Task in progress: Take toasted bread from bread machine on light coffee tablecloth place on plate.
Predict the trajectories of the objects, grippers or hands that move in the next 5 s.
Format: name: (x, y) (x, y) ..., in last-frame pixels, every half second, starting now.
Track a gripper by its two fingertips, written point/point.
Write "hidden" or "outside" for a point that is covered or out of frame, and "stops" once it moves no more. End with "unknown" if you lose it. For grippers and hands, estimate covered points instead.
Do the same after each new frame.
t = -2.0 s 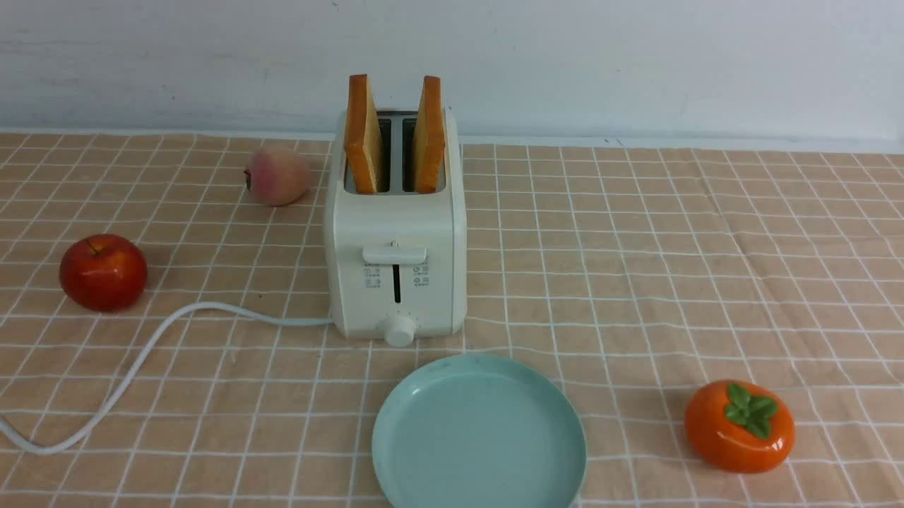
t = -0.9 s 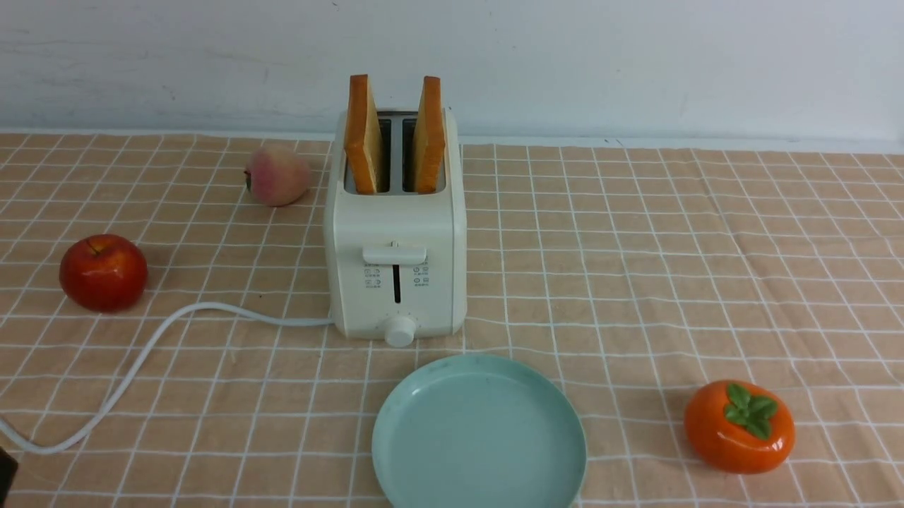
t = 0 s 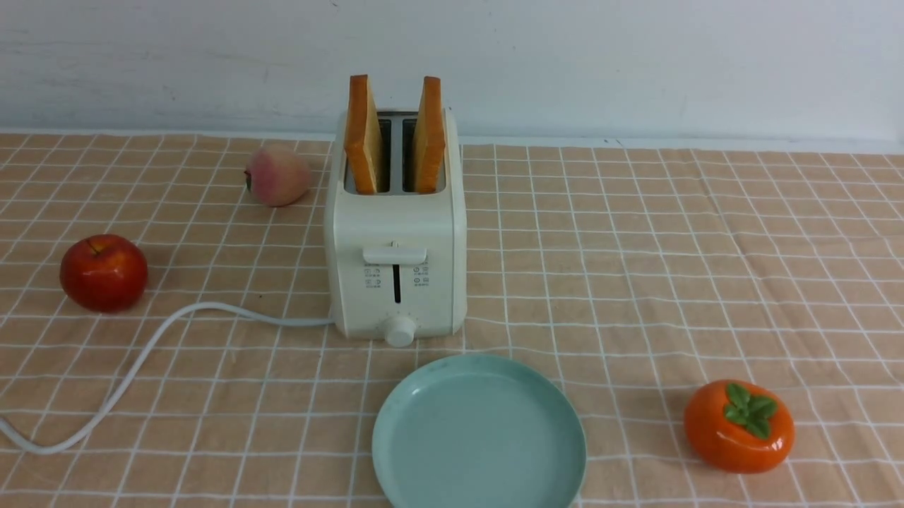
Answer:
toasted bread slice: (428, 140) (428, 140) (428, 140) (428, 136) (428, 133) (428, 130) hidden (545, 267) (478, 416) (496, 423) (493, 428)
robot's left gripper: outside (9, 210)/(52, 194) (40, 334)/(84, 318) (91, 368)/(134, 354) (89, 372)/(132, 359) (89, 372)/(132, 359) (89, 373)/(132, 360) (88, 374)/(132, 361) (90, 371)/(133, 358) (122, 299)/(161, 285) (254, 79)/(300, 64)
robot's right gripper: outside outside (564, 173)/(579, 186) (428, 93)/(465, 98) (408, 116)/(463, 118) (437, 64)/(449, 65) outside (539, 281)/(552, 284) (475, 388)/(493, 396) (542, 412)/(589, 368) (614, 369)/(640, 356)

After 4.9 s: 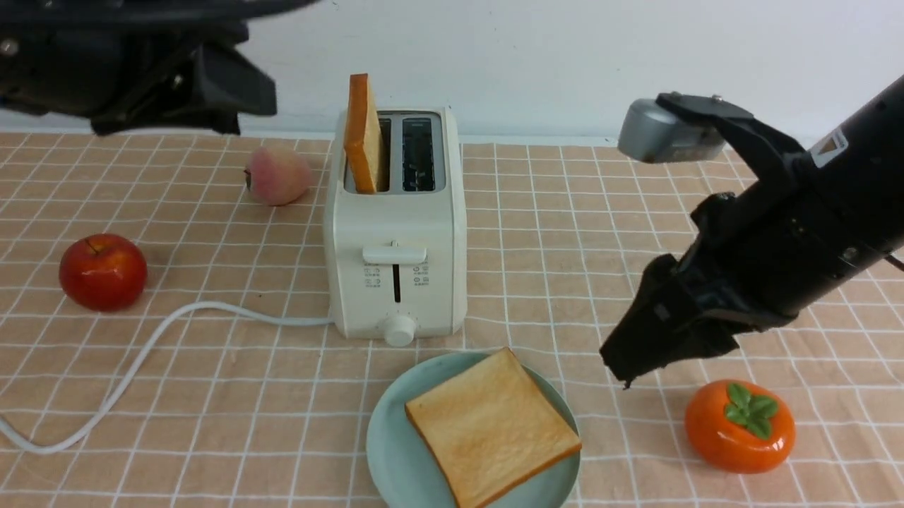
toasted bread slice: (363, 138) (363, 138) (363, 138) (390, 171) (457, 252) (507, 328) (492, 382) (480, 425) stops
robot's left gripper: (237, 114)/(275, 102) (287, 82)/(355, 60) (329, 129)/(391, 117) (343, 82)/(350, 81) outside (462, 315)/(468, 312) (448, 386)/(477, 379) (382, 240)/(448, 251) (146, 272)/(146, 272) (16, 451)/(16, 451) outside
robot's right gripper: (607, 366)/(639, 349) (682, 299)/(722, 293) (700, 247)/(768, 235) (704, 258)/(771, 245) (717, 265)/(786, 249) (727, 276)/(796, 259) (728, 279)/(797, 261) (795, 255)/(867, 238) outside outside outside

